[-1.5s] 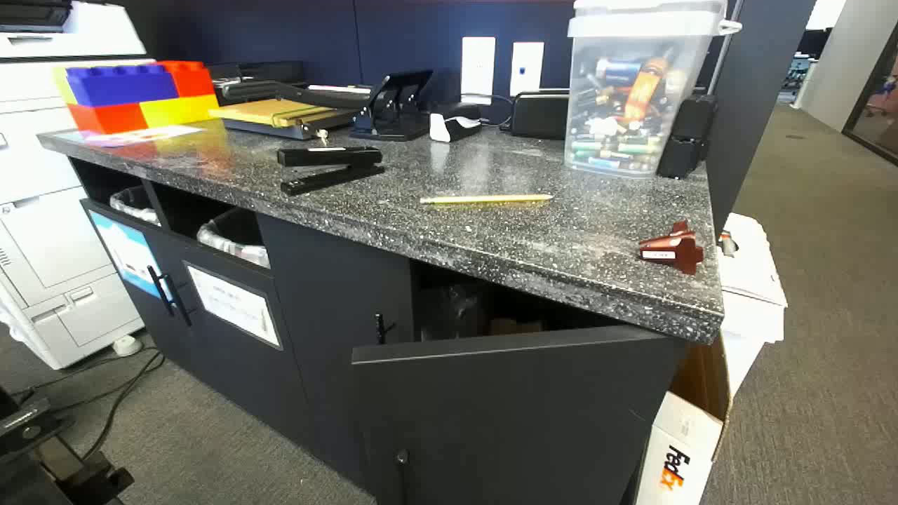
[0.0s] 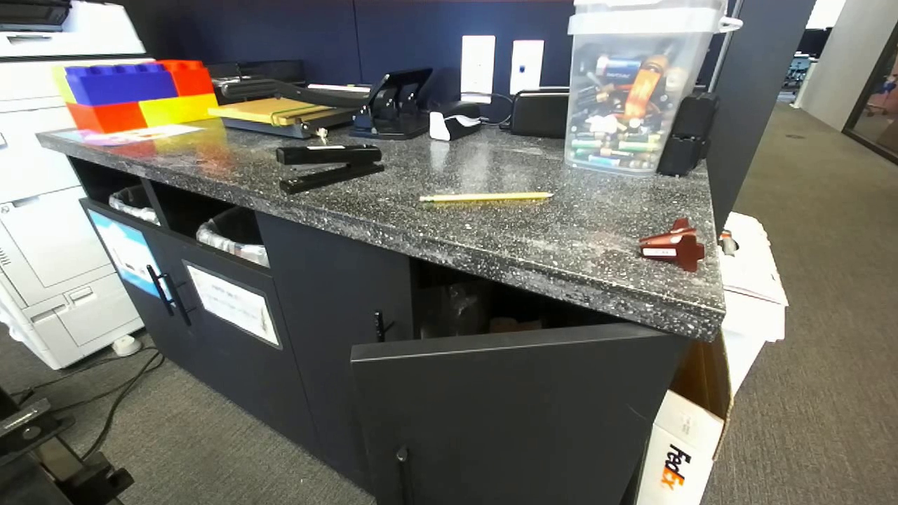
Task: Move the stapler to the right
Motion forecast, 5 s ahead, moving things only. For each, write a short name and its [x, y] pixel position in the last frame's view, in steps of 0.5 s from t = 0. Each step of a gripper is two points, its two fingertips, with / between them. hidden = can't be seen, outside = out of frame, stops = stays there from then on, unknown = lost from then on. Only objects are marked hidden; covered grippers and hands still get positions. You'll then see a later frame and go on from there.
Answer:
black stapler: [330, 166] [330, 166] [330, 166] [330, 166] [330, 166] [331, 162] [340, 145] [378, 134] [432, 133] [474, 137] [467, 161]
gripper: outside [284, 33]/[269, 18] [317, 120]/[311, 107] [330, 149]/[323, 138] [337, 167]/[331, 158] [341, 176]/[337, 169] [341, 161]/[339, 157] [394, 123]/[392, 119] [457, 125]/[457, 119] [476, 149]/[477, 142] [468, 172]/[469, 165]

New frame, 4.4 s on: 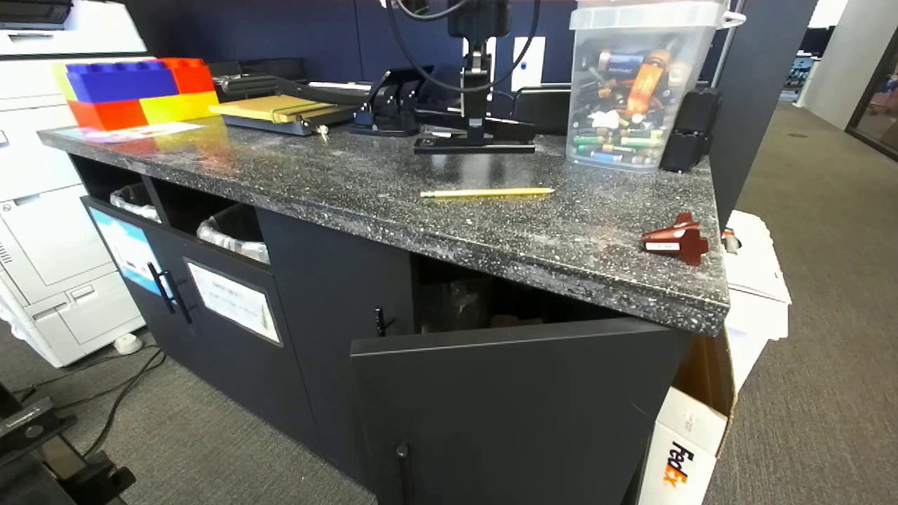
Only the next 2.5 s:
black stapler: [476, 132] [469, 156] [463, 164] stops
gripper: [477, 144]/[477, 137] [469, 168]/[470, 162] [465, 177]/[464, 171] [463, 174]/[460, 168] [457, 180]/[449, 170] [422, 126]/[409, 119]

